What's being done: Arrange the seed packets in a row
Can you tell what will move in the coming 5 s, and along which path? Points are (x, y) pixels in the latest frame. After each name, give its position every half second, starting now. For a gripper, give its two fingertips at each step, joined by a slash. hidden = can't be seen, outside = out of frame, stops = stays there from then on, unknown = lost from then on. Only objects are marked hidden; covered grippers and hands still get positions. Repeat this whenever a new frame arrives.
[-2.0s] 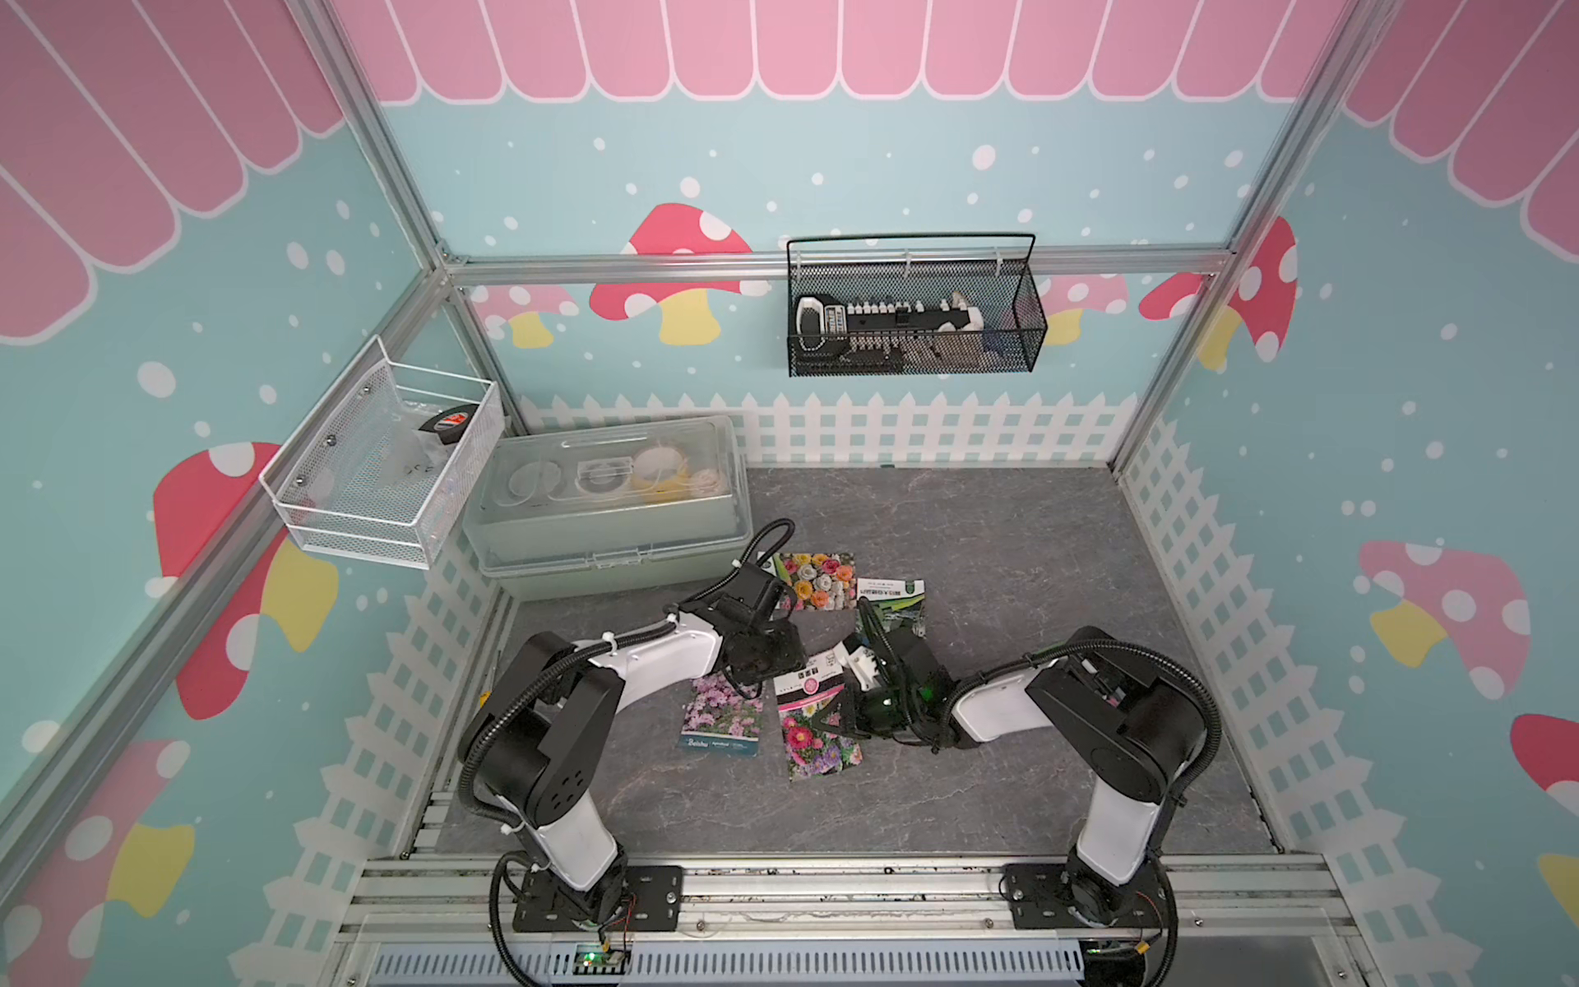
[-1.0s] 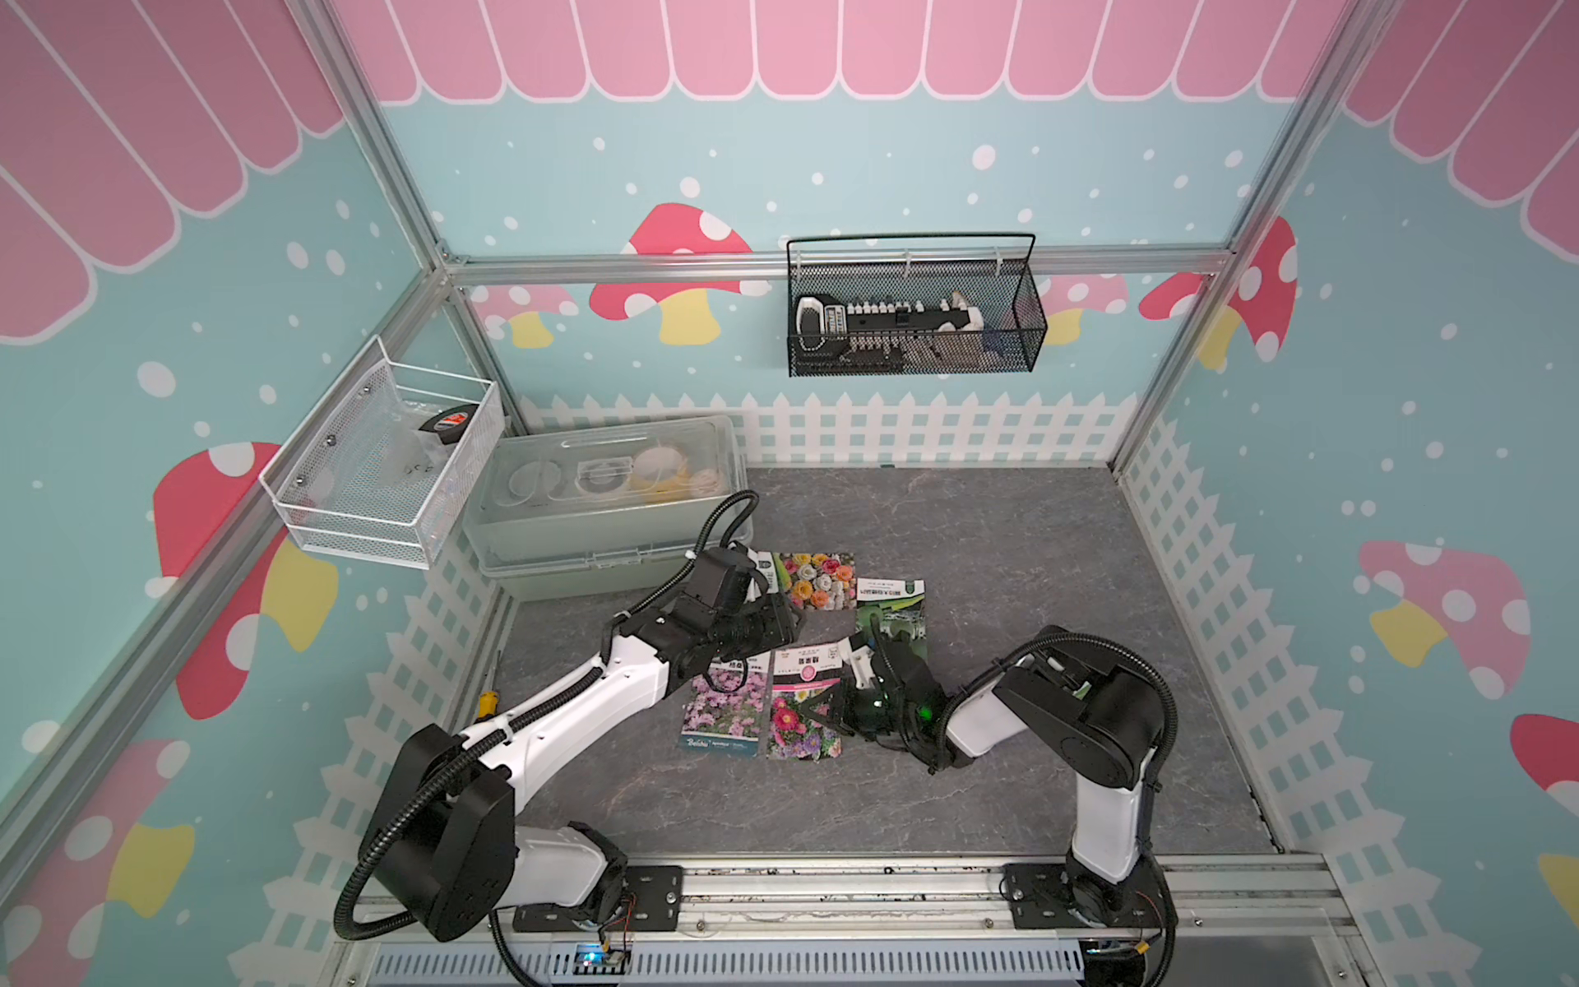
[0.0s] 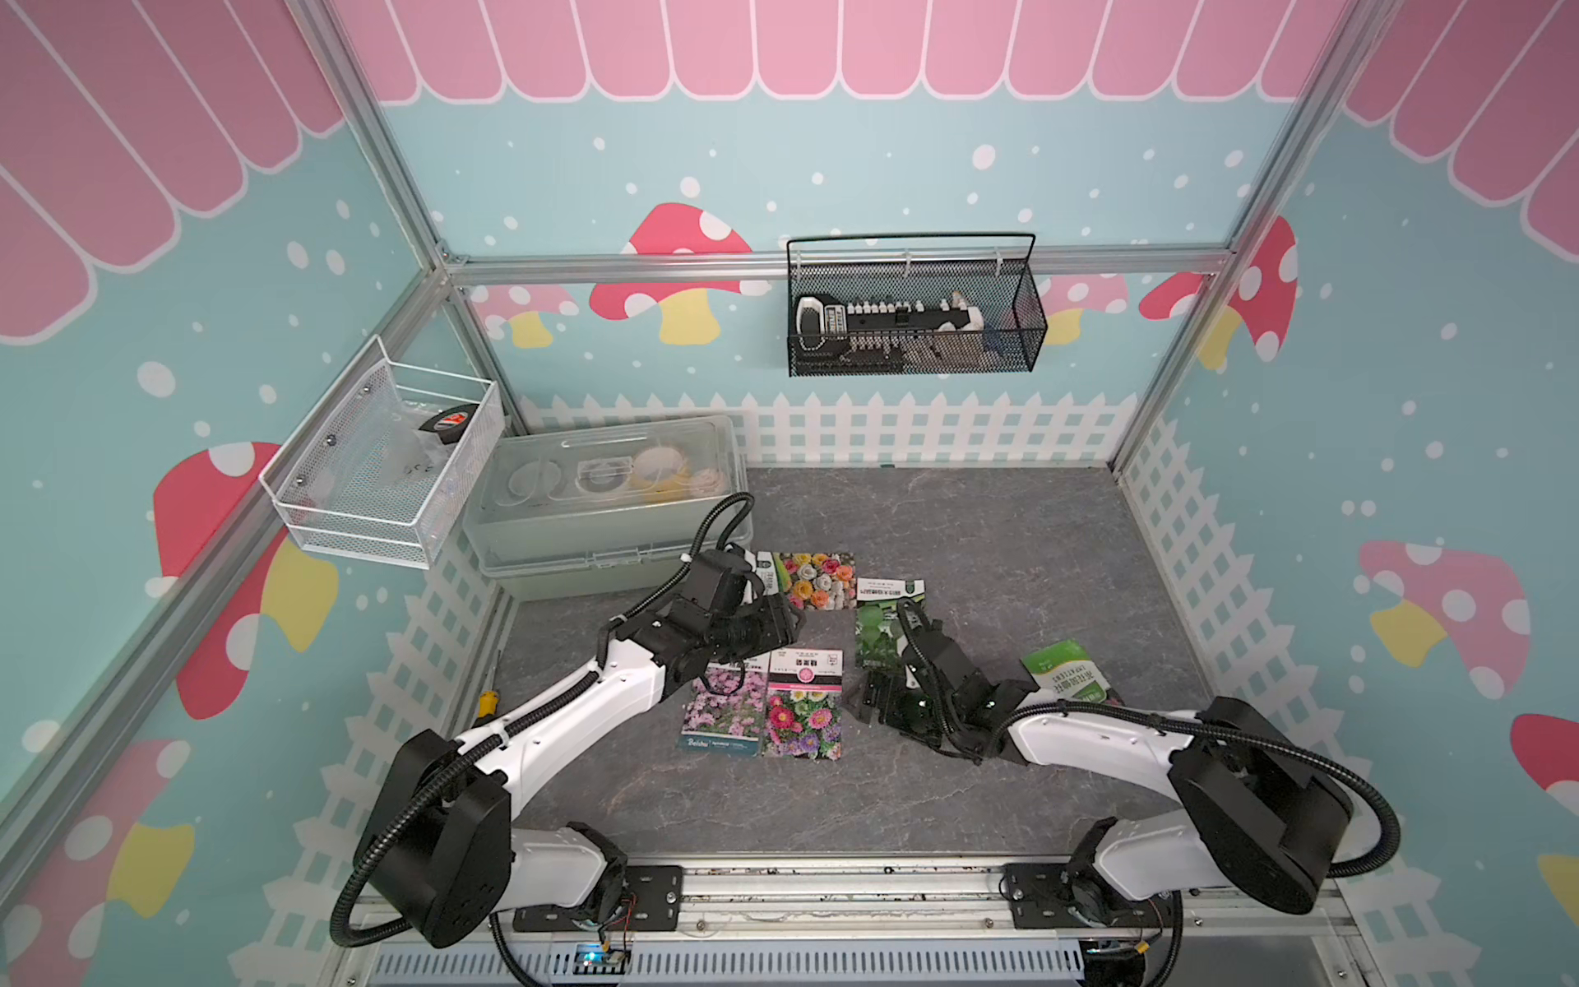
green leaf seed packet: (891, 624) (891, 624) (891, 624) (889, 624) (892, 622) (897, 626) (904, 625) (905, 650) (901, 684) (896, 686) (891, 695)
robot's left gripper: (770, 630)/(803, 618) (828, 623)/(865, 611) (851, 615)/(882, 605) (852, 624)/(881, 613) (863, 617)/(877, 610) (869, 618)/(870, 617) (873, 624)/(874, 623) (869, 657)/(870, 657) (853, 686)/(861, 685) (852, 681)/(872, 677) (837, 656)/(859, 653)
robot's right gripper: (845, 700)/(893, 719) (919, 666)/(964, 686) (914, 645)/(944, 658) (909, 628)/(921, 634) (913, 631)/(914, 631) (917, 634)/(918, 635) (927, 625)/(928, 625) (933, 660)/(934, 661) (928, 690)/(929, 691) (923, 687)/(924, 687) (917, 701)/(918, 702)

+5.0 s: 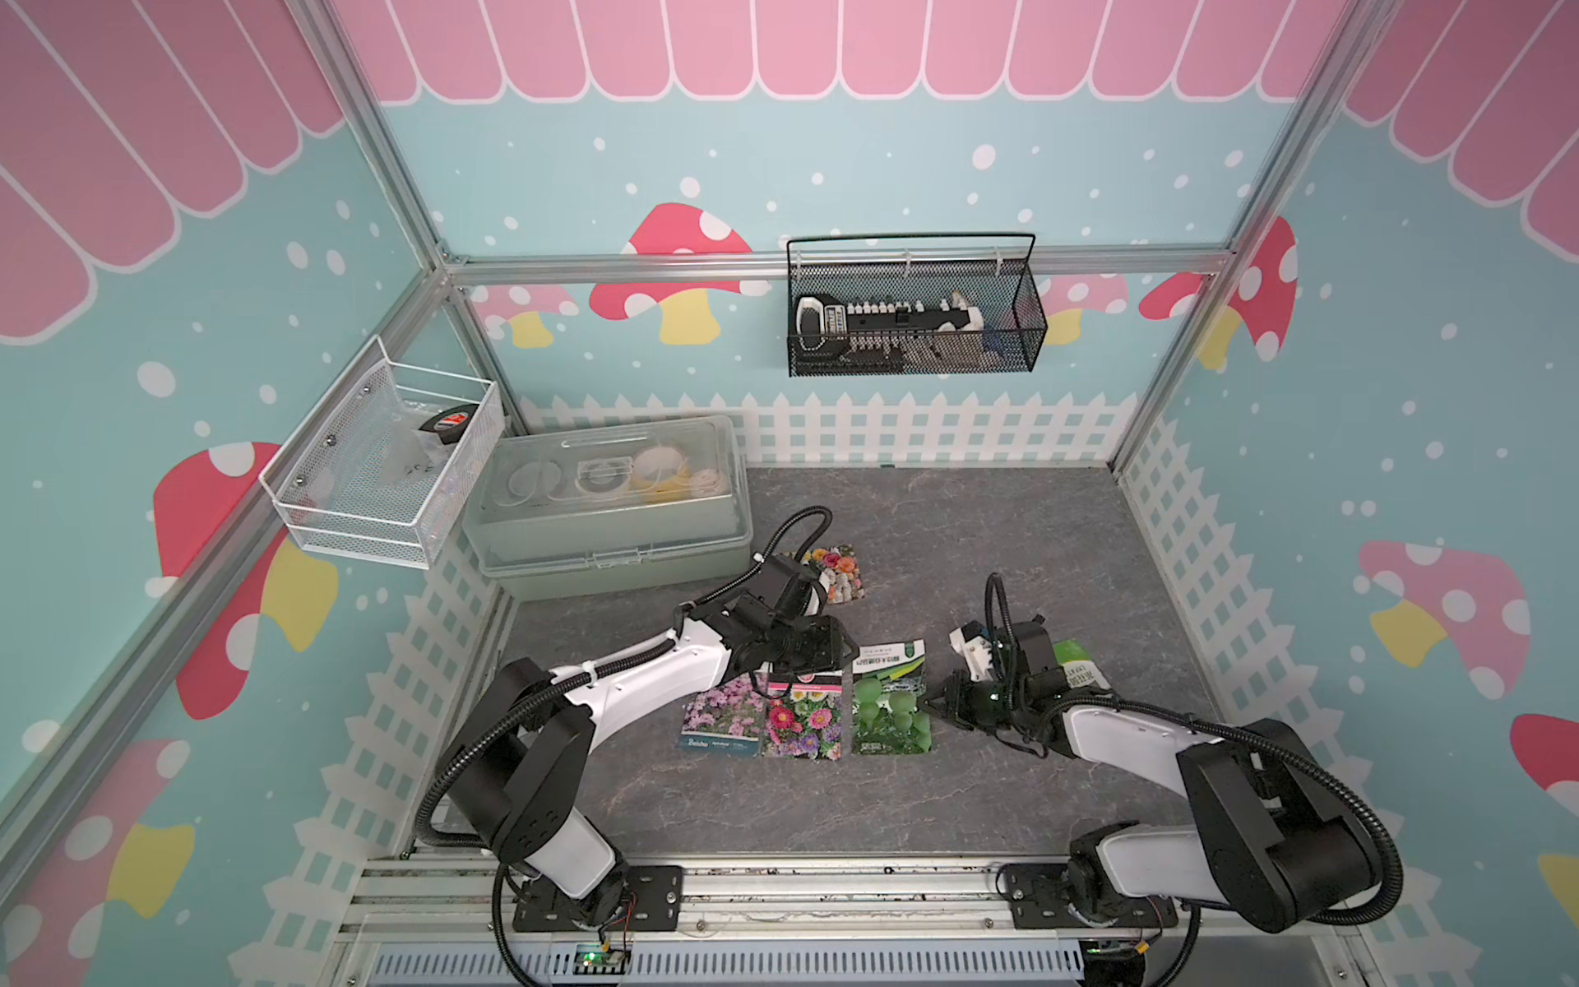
orange and yellow flower seed packet: (812, 577) (812, 577) (812, 577) (812, 577) (812, 577) (812, 577) (812, 576) (808, 578) (829, 569) (863, 548) (898, 537)
robot's left gripper: (836, 656)/(858, 652) (829, 653)/(851, 649) (827, 648)/(848, 645) (793, 634)/(821, 626) (772, 606)/(800, 592) (759, 598)/(785, 583) (770, 587)/(782, 578) (787, 586)/(788, 586) (818, 573)/(818, 572) (866, 566)/(868, 565) (899, 561)/(899, 561)
robot's right gripper: (917, 702)/(918, 702) (912, 713)/(913, 713) (894, 696)/(916, 707) (905, 670)/(941, 682) (858, 598)/(893, 609) (838, 570)/(868, 581) (845, 568)/(859, 576) (842, 578)/(852, 584) (857, 591)/(879, 605) (872, 580)/(888, 601) (894, 568)/(908, 588)

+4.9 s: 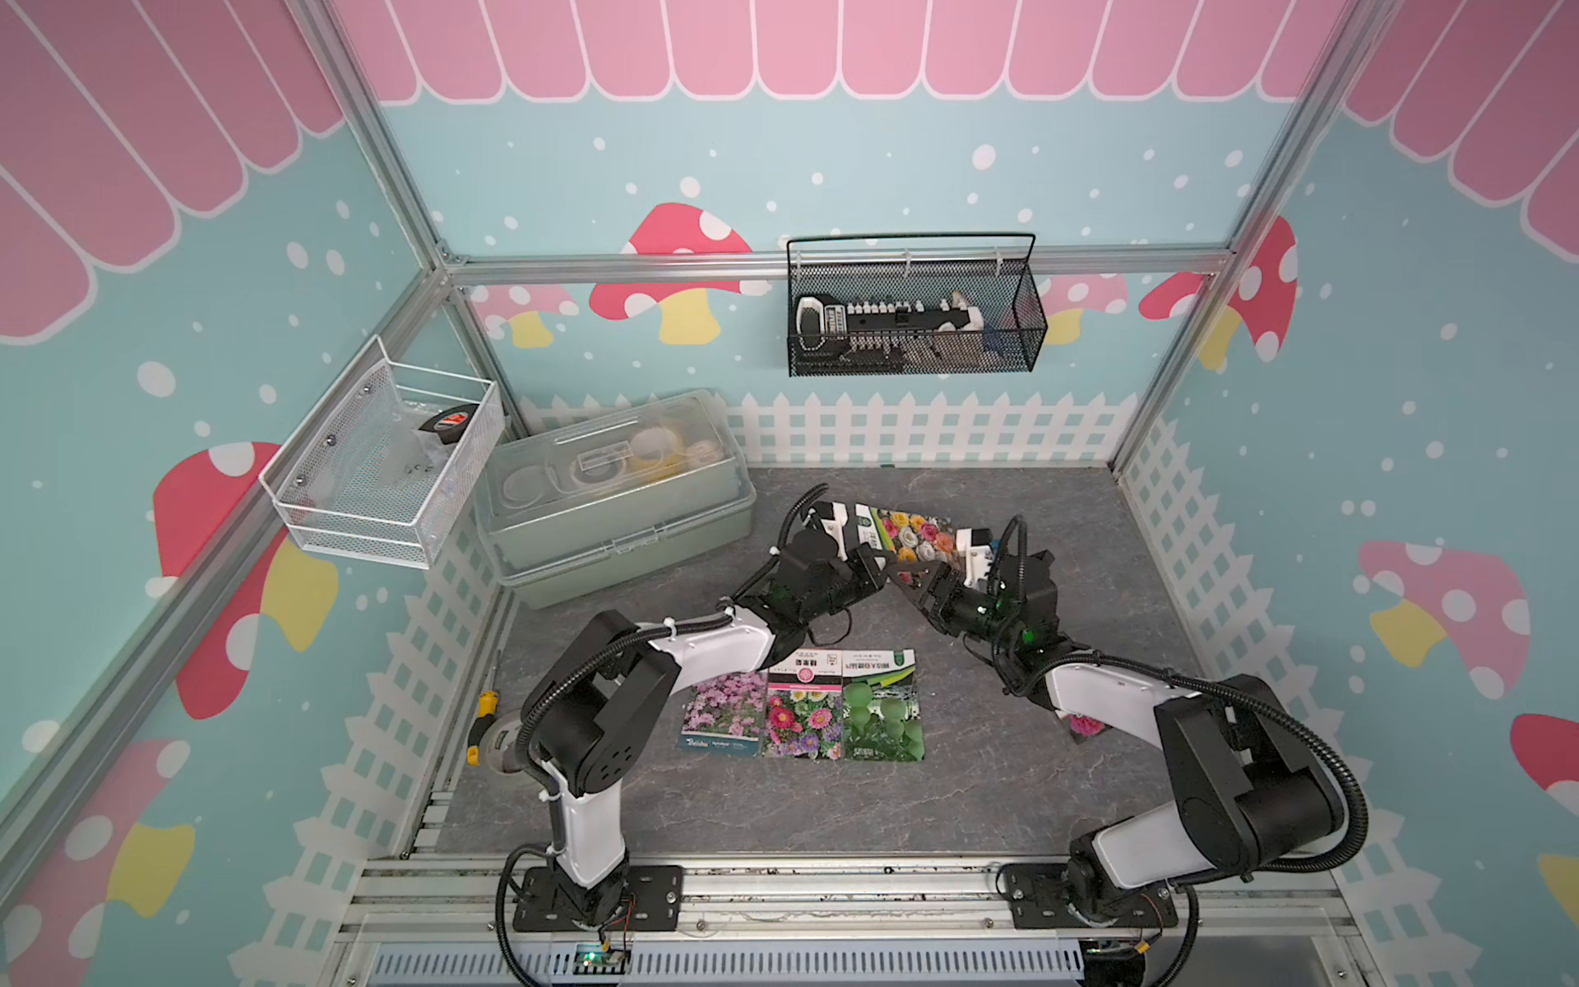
orange and yellow flower seed packet: (896, 535) (912, 544) (913, 541) (928, 551) (941, 612) (971, 689) (974, 703) (969, 698) stops
robot's left gripper: (895, 558)/(896, 557) (915, 570)/(916, 570) (911, 563)/(911, 562) (899, 576)/(920, 565) (821, 572)/(847, 560) (829, 623)/(854, 616) (827, 628)/(848, 625) (830, 627)/(851, 624) (831, 628)/(852, 625) (832, 630)/(853, 627) (916, 645)/(941, 638)
robot's right gripper: (890, 568)/(904, 588) (928, 555)/(935, 574) (935, 555)/(935, 561) (932, 557)/(932, 558) (960, 598)/(961, 598) (991, 681)/(992, 681) (997, 696)/(999, 696) (992, 693)/(994, 694) (985, 695)/(1000, 699) (985, 684)/(1023, 693) (1033, 660)/(1076, 677)

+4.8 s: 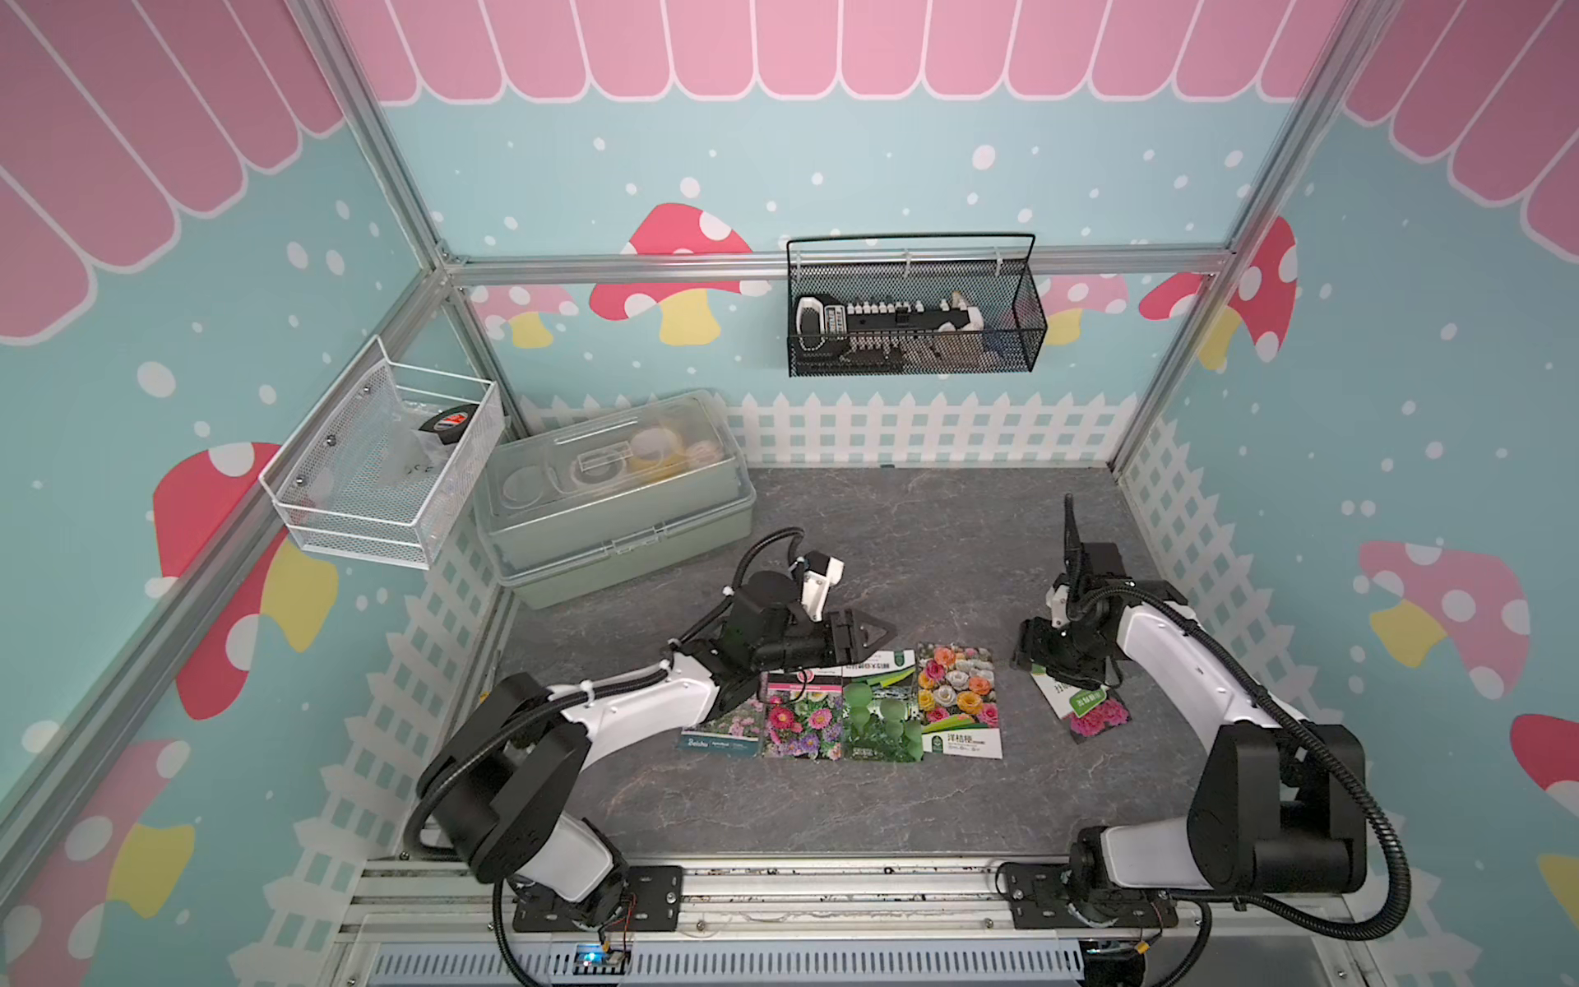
green, white and magenta seed packet: (1076, 688) (1076, 688) (1076, 688) (1073, 688) (1071, 690) (1068, 691) (1063, 691) (1056, 692) (1052, 690) (1050, 685) (1046, 674)
robot's left gripper: (870, 637)/(895, 633) (979, 663)/(1007, 655) (1024, 685)/(1057, 678) (1030, 695)/(1066, 687) (1023, 705)/(1060, 698) (1030, 703)/(1067, 695) (1032, 703)/(1066, 696) (1032, 706)/(1065, 699) (1036, 708)/(1069, 701) (1033, 713)/(1065, 708) (993, 693)/(1027, 695)
robot's right gripper: (1013, 663)/(1055, 677) (1061, 646)/(1114, 676) (1076, 655)/(1126, 689) (1057, 664)/(1101, 699) (1065, 649)/(1108, 687) (1067, 651)/(1110, 687) (1049, 658)/(1086, 695) (1054, 673)/(1068, 688) (1062, 677)/(1074, 690) (1071, 689)/(1073, 690) (1067, 650)/(1068, 651)

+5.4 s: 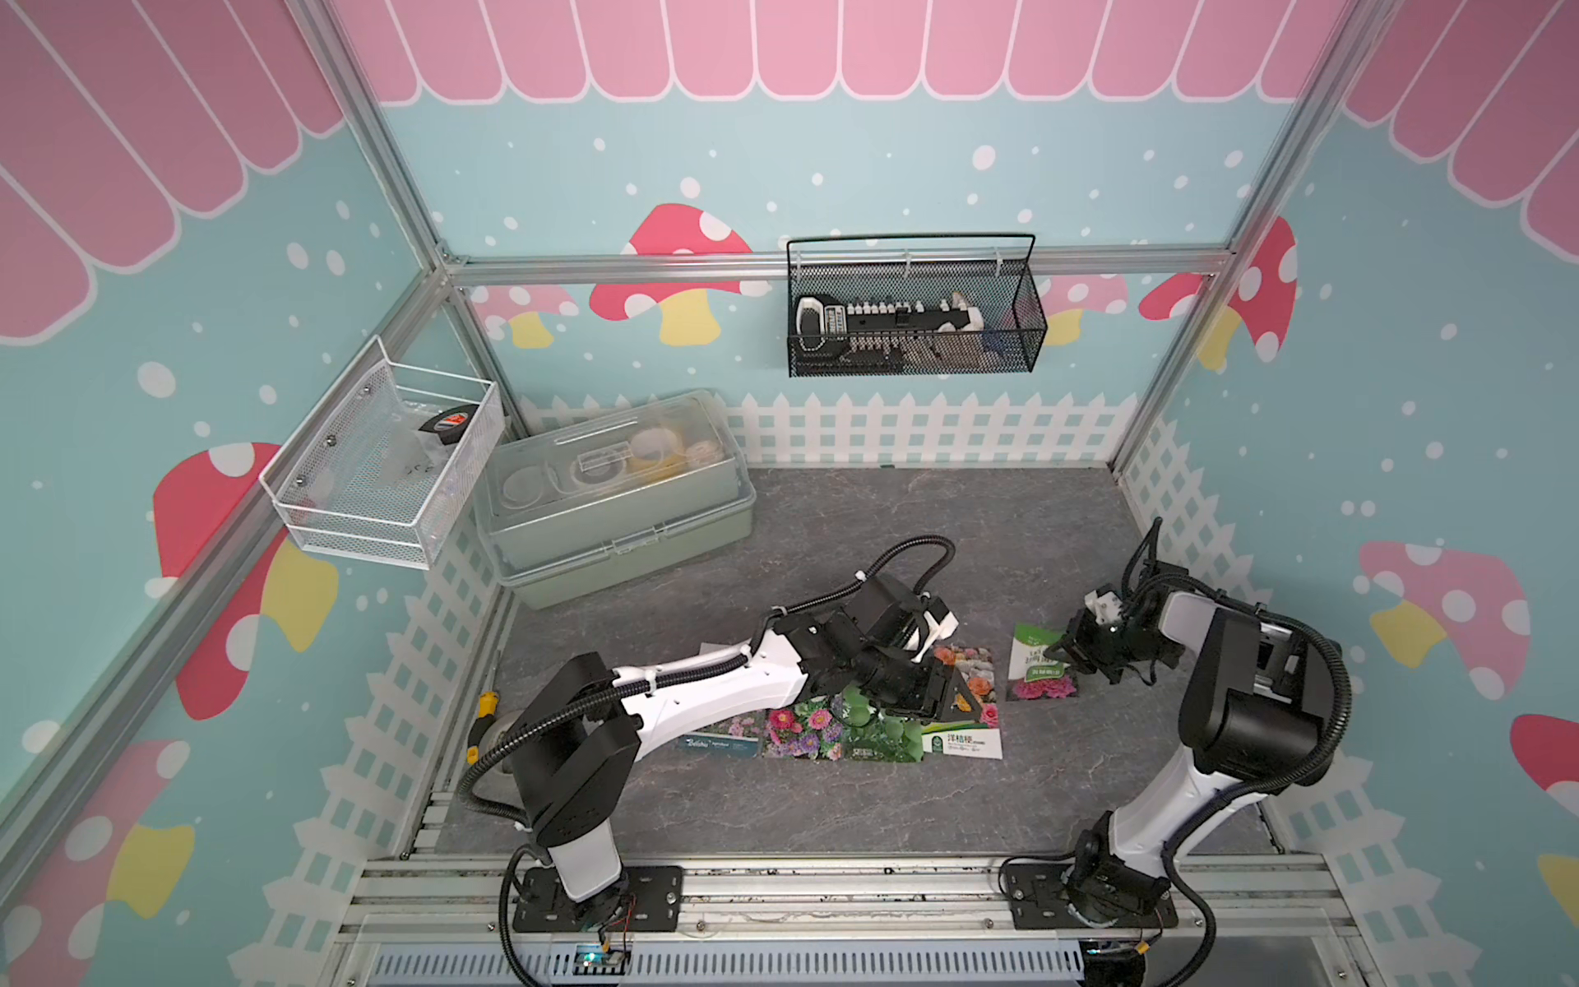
green, white and magenta seed packet: (1044, 661) (1049, 666) (1050, 693) (1041, 702) (1030, 701) (1033, 689) (1041, 670) (1036, 684) stops
robot's left gripper: (945, 709)/(978, 713) (943, 722)/(973, 726) (947, 745)/(973, 753) (932, 748)/(955, 759) stops
robot's right gripper: (1046, 653)/(1047, 655) (1034, 665)/(1035, 666) (1052, 655)/(1054, 656) (1031, 676)/(1033, 676) (1032, 689)/(1033, 690) (1030, 687)/(1031, 687) (1039, 651)/(1041, 652) (1036, 668)/(1037, 669) (1030, 688)/(1032, 689) (1035, 671)/(1037, 671) (1032, 669)/(1034, 670)

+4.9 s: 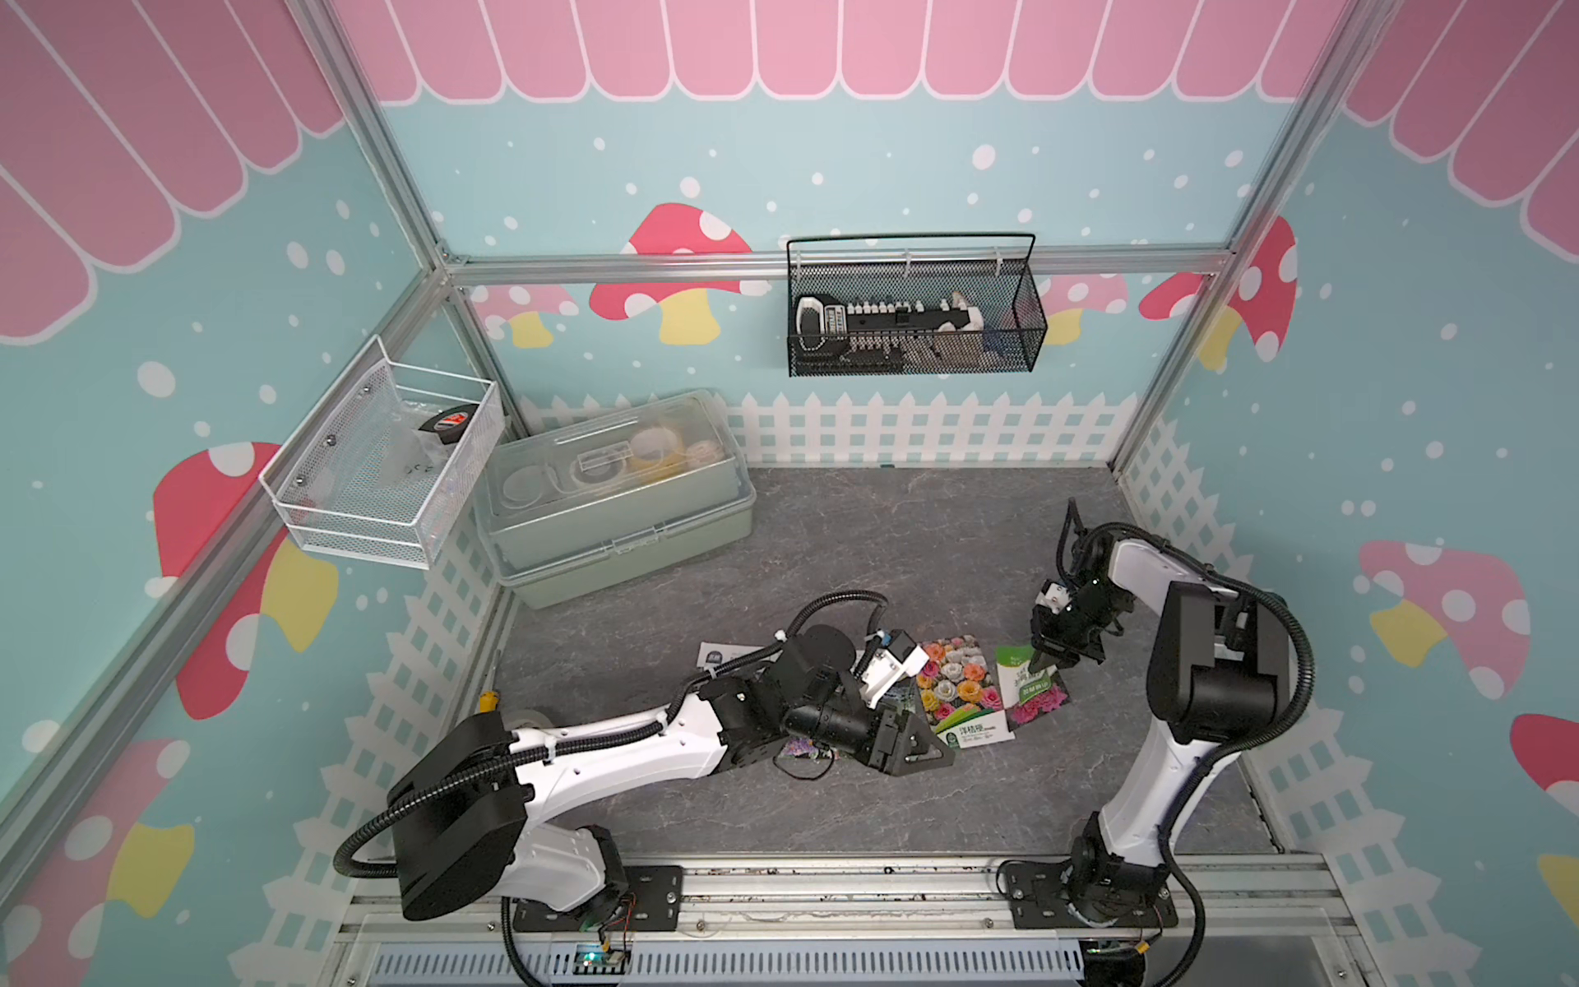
robot's left gripper: (930, 750)/(951, 760) (932, 750)/(953, 761) (933, 753)/(953, 764) (934, 756)/(955, 767) (934, 757)/(955, 769) (919, 716)/(951, 730) (781, 557)/(822, 544) (616, 558)/(666, 546) (590, 574)/(643, 561) (596, 600)/(656, 588) (596, 589)/(656, 578)
robot's right gripper: (1032, 671)/(1034, 672) (1040, 664)/(1042, 665) (1042, 668)/(1044, 668) (1031, 671)/(1042, 675) (1023, 672)/(1074, 684) (1027, 633)/(1086, 646) (1029, 613)/(1094, 625) (1047, 619)/(1116, 637) (1056, 625)/(1125, 639) (1042, 602)/(1109, 611) (1019, 601)/(1084, 602)

